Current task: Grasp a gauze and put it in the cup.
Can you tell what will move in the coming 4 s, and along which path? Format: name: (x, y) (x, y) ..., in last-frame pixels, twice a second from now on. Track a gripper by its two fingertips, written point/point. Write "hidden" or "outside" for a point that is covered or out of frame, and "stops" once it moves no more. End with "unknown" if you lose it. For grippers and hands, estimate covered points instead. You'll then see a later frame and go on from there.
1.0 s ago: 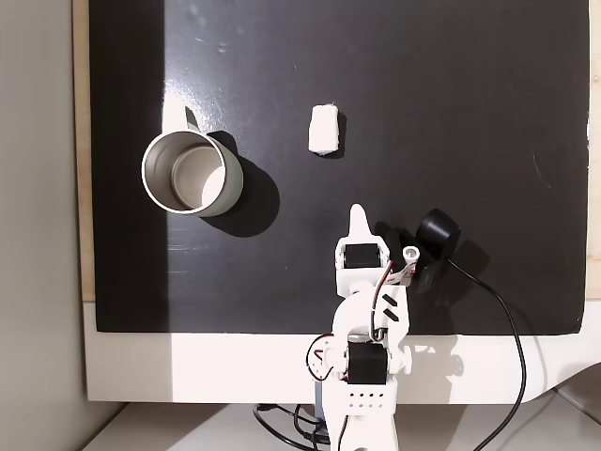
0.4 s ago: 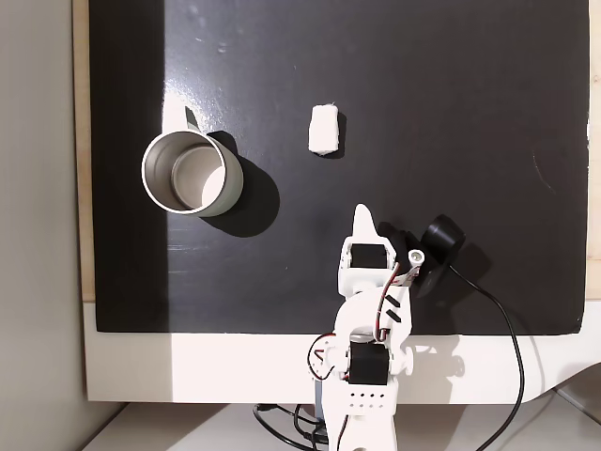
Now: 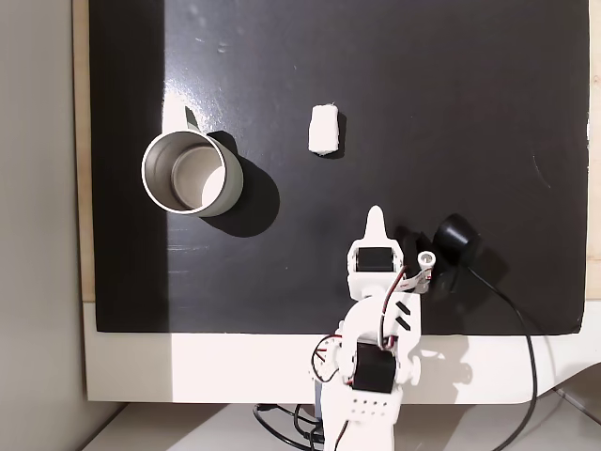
gripper: (381, 208)/(381, 208) (397, 181)/(374, 151) (398, 152)/(364, 129) (358, 141)/(313, 120) (338, 147)/(300, 130) (335, 147)/(329, 144) (280, 108)/(271, 104) (195, 179)/(186, 177) (184, 202)/(174, 199)

